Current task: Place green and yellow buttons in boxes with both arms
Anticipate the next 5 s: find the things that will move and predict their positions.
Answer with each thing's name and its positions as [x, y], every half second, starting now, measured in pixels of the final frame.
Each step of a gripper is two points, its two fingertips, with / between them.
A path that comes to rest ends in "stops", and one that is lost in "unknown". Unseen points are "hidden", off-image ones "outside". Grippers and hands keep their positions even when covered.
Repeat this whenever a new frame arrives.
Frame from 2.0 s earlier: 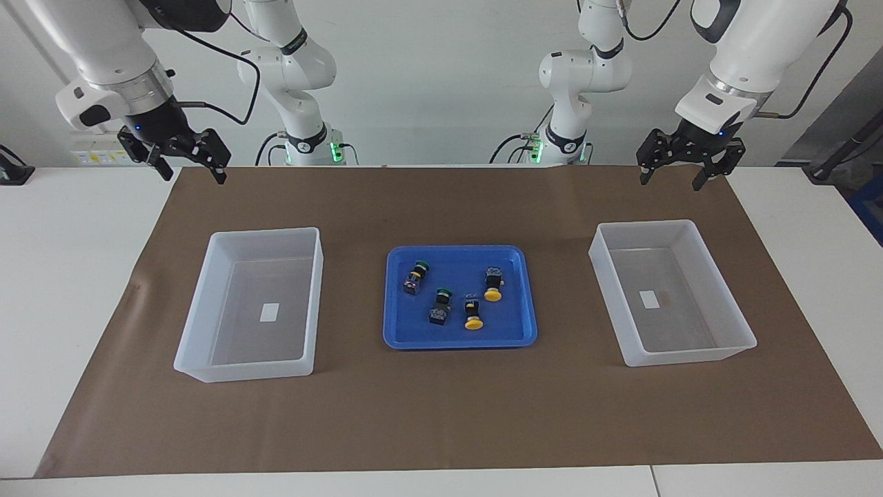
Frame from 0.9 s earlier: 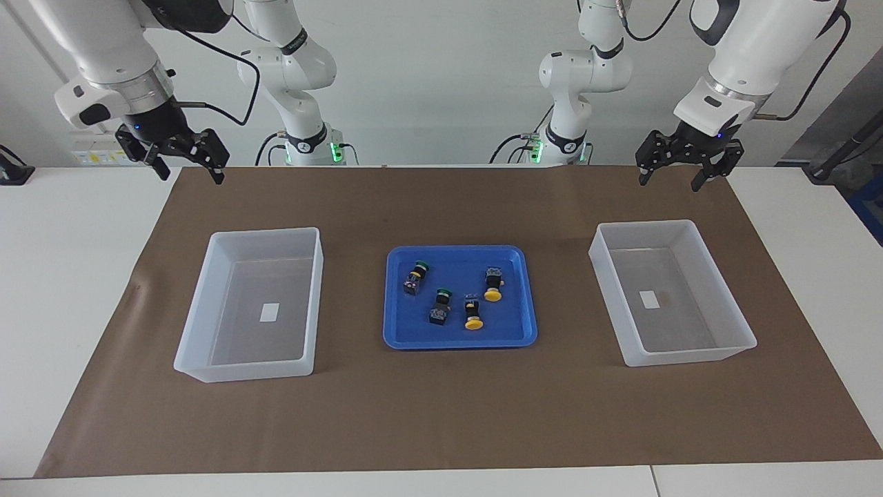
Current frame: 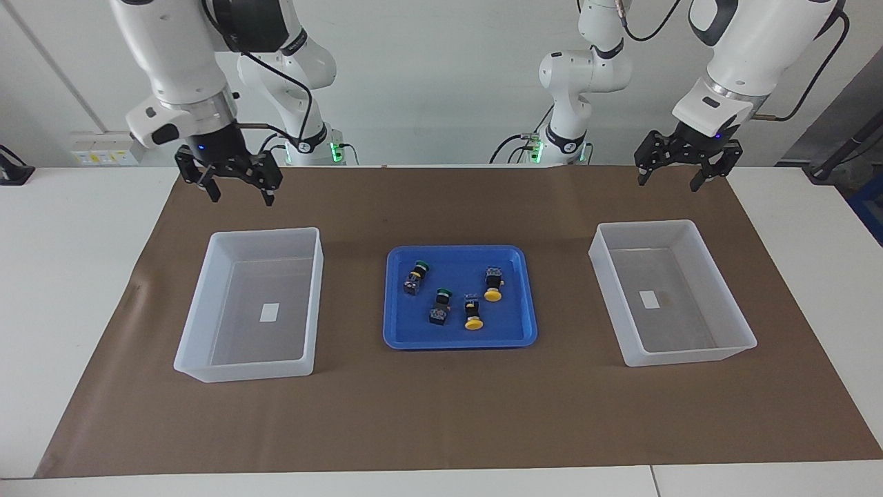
green button: [415, 277] [415, 277] [415, 277] [415, 277] [415, 277] [415, 277] [411, 279] [306, 275] [251, 306] [254, 317] [258, 319]
yellow button: [493, 284] [493, 284] [493, 284] [493, 284] [493, 284] [493, 284] [493, 284] [493, 284] [502, 282] [585, 283] [655, 292]
robot's left gripper: [645, 181]/[693, 186] [643, 181]/[692, 186] [640, 189]/[689, 194] [632, 199]/[681, 205] [569, 233]/[613, 238] [518, 258]/[558, 264] [494, 271]/[531, 277] [474, 285]/[505, 290] [491, 287]/[507, 289] [578, 282]/[597, 283] [650, 296]/[669, 296]
robot's right gripper: [214, 197]/[264, 201] [336, 250]/[379, 257] [388, 272]/[427, 280] [399, 270]/[431, 277] [401, 272]/[430, 278] [406, 277]/[426, 281] [386, 263]/[399, 268] [299, 267]/[314, 271] [238, 305]/[253, 307] [246, 315]/[268, 317] [243, 302]/[286, 304]

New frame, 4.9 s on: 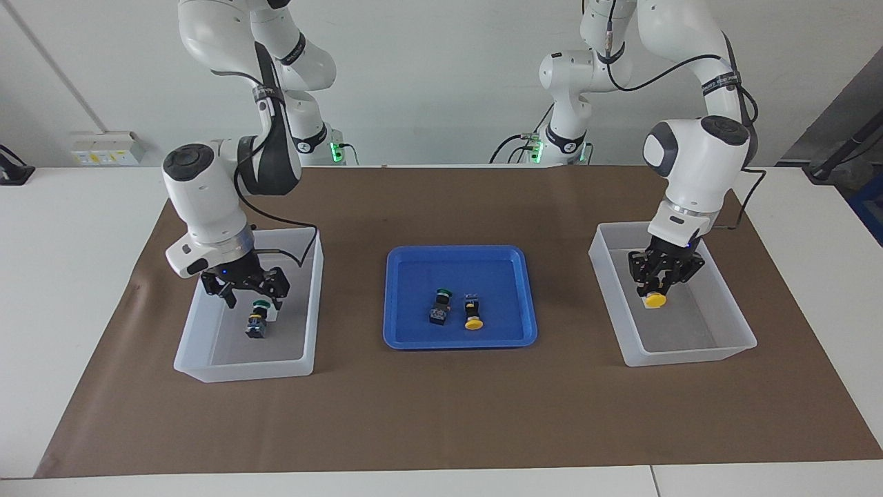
green button: [440, 306] [440, 306] [440, 306] [440, 306] [436, 306] [331, 294] [271, 291] [278, 291] stops
yellow button: [654, 291] [665, 298] [658, 329] stops
yellow button: [472, 312] [472, 312] [472, 312] [472, 312] [472, 312] [472, 312] [472, 312] [472, 312] [481, 312] [512, 311] [594, 311]
robot's left gripper: [646, 295]/[665, 295] [655, 319]/[673, 318] [651, 335]/[668, 334] [654, 327]/[694, 325] [629, 296]/[673, 297] [539, 299]/[582, 303] [464, 306]/[502, 310] [456, 307]/[491, 311] [457, 305]/[474, 307] [489, 305]/[503, 305] [581, 298]/[596, 298]
robot's right gripper: [238, 304]/[281, 306] [312, 298]/[353, 304] [409, 313]/[448, 317] [423, 312]/[458, 317] [422, 312]/[439, 315] [322, 296]/[341, 299] [256, 297]/[276, 297] [272, 297]/[289, 297] [259, 296]/[297, 296] [229, 266]/[275, 267] [201, 213]/[250, 216]

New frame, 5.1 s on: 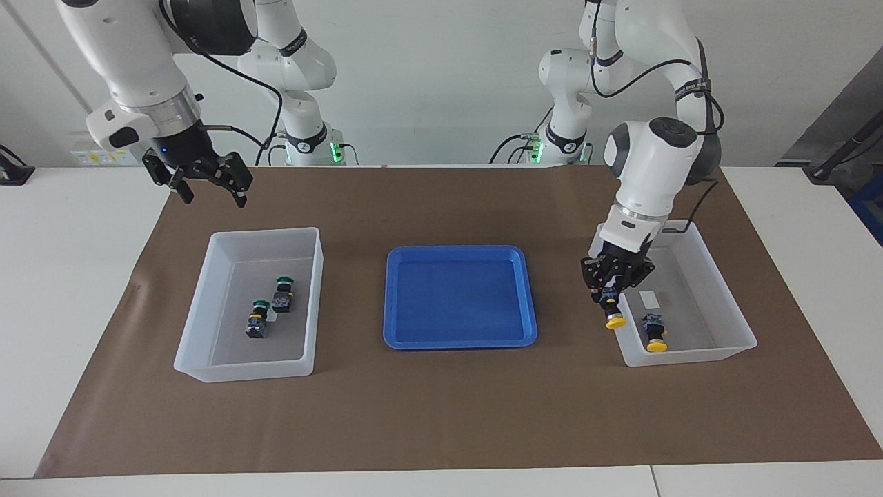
yellow button: [611, 311] [672, 312] [685, 309] [675, 306] [670, 306] stops
robot's left gripper: [593, 300]/[608, 299] [653, 302]/[668, 301] [673, 298]/[687, 298] [663, 298]/[677, 299] [657, 299]/[670, 299] [655, 295]/[681, 296] [659, 288]/[698, 291] [642, 261]/[687, 265] [646, 227]/[694, 232] [639, 202]/[686, 206] [642, 198]/[689, 203]
robot's right gripper: [194, 203]/[243, 207] [178, 179]/[227, 184] [174, 178]/[224, 182] [171, 178]/[221, 182] [171, 174]/[221, 178] stops

